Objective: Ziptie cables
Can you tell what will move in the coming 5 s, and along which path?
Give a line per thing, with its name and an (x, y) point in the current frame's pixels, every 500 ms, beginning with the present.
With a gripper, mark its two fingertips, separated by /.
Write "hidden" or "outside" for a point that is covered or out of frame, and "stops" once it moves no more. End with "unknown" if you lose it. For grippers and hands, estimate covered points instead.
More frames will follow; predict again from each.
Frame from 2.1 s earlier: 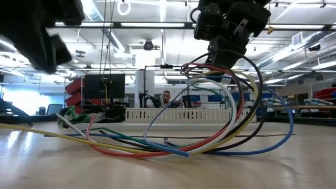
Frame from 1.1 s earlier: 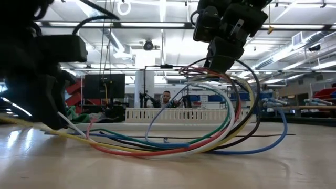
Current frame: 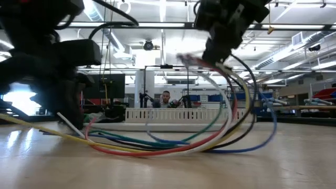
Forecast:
multicolored cable bundle: (193, 119) (194, 97) (110, 105) (74, 84) (123, 120) (129, 129) (134, 138) (142, 138) stops
black zip tie: (173, 132) (181, 120) (186, 119) (192, 116) (205, 111) (223, 123) (242, 135) (243, 135) (244, 136) (246, 135) (248, 135)
robot's left gripper: (81, 128)/(80, 128) (117, 118)/(117, 118) (122, 116)/(122, 117) (127, 114)/(127, 114) (128, 113)/(128, 113) (144, 112)/(144, 112) (160, 125)/(160, 125) (158, 126)/(158, 126) (161, 124)/(161, 124) (162, 124)/(162, 124) (165, 121)/(165, 121)
robot's right gripper: (204, 60)/(204, 60) (207, 4)/(207, 4) outside outside (203, 48)/(203, 48) (237, 79)/(237, 79) (276, 109)/(274, 111) (294, 88)/(286, 101) outside outside outside

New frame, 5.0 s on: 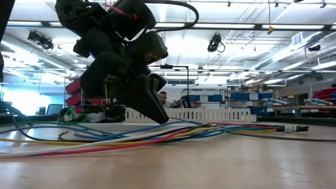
black zip tie: (248, 135) (248, 135) (248, 135) (248, 135) (246, 133) (237, 122) (229, 104) (233, 103) (233, 103) (232, 104) (230, 106)
robot's left gripper: (165, 121)/(165, 121) (164, 122)/(164, 122) (164, 122)/(164, 122) (164, 122)/(164, 122) (164, 122)/(164, 122) (166, 121)/(166, 121) (174, 110)/(174, 110) (188, 96)/(187, 96) (189, 94)/(189, 94) (194, 85)/(194, 85) (198, 78)/(198, 78)
robot's right gripper: outside outside outside outside outside outside (237, 52)/(237, 52) (223, 55)/(223, 55) (219, 75)/(219, 75) (207, 73)/(207, 74) (208, 73)/(208, 73)

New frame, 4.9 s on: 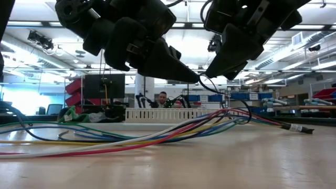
multicolored cable bundle: (144, 134) (144, 137) (143, 139) (144, 139) (151, 145) (152, 147) stops
black zip tie: (231, 105) (225, 109) (222, 111) (223, 108) (257, 109) (267, 111) (269, 111) (270, 107) (270, 107) (270, 111) (265, 114)
robot's left gripper: (198, 79)/(198, 79) (199, 77)/(199, 77) (198, 78)/(198, 78) (195, 84)/(195, 84) (200, 79)/(200, 79) (193, 89)/(193, 89) (195, 86)/(195, 86) (198, 82)/(197, 82) (198, 82)/(198, 82) (194, 92)/(193, 91) (179, 89)/(178, 85)
robot's right gripper: (208, 73)/(208, 73) (208, 75)/(208, 75) (205, 84)/(205, 84) (203, 79)/(202, 80) (183, 56)/(179, 67) (211, 66)/(208, 74) (208, 76)/(206, 84) (209, 76)/(207, 82) (210, 79)/(210, 79) (216, 89)/(216, 89) (213, 93)/(213, 93)

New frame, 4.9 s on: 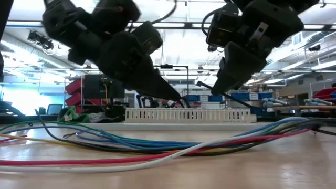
black zip tie: (267, 113) (257, 116) (256, 116) (254, 116) (253, 115) (253, 115) (253, 115) (253, 116) (253, 117) (252, 120) (251, 129)
robot's left gripper: (180, 99)/(179, 96) (178, 61)/(178, 54) (181, 55)/(181, 46) (182, 62)/(182, 53) (192, 54)/(191, 43) (192, 57)/(192, 48) (191, 59)/(192, 55) (191, 53)/(191, 52) (191, 55)/(191, 55) (191, 55)/(191, 55) (194, 73)/(194, 73)
robot's right gripper: (213, 92)/(213, 92) (198, 76)/(198, 76) (191, 64)/(191, 64) (189, 62)/(189, 62) (189, 62)/(189, 62) (188, 61)/(188, 61) (188, 61)/(188, 61) (188, 60)/(188, 60) (189, 61)/(189, 61) (192, 54)/(190, 61) (211, 73)/(204, 82)

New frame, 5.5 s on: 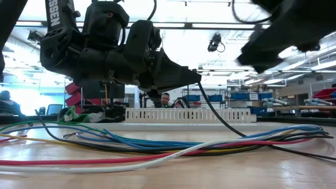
black zip tie: (249, 139) (260, 140) (270, 141) (270, 142) (269, 143) (269, 142) (269, 142) (269, 138) (268, 133) (274, 129) (282, 126)
robot's left gripper: (201, 79)/(201, 79) (214, 80)/(214, 80) (225, 98)/(225, 98) (222, 105)/(222, 105) stops
robot's right gripper: (257, 44)/(240, 59) outside/(326, 73) outside outside outside outside outside outside outside outside outside

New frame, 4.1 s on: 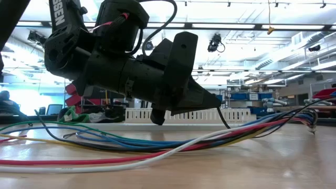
black zip tie: (268, 132) (275, 129) (283, 125) (281, 130) (273, 141) stops
robot's right gripper: outside outside outside outside outside outside/(327, 67) outside outside outside outside outside

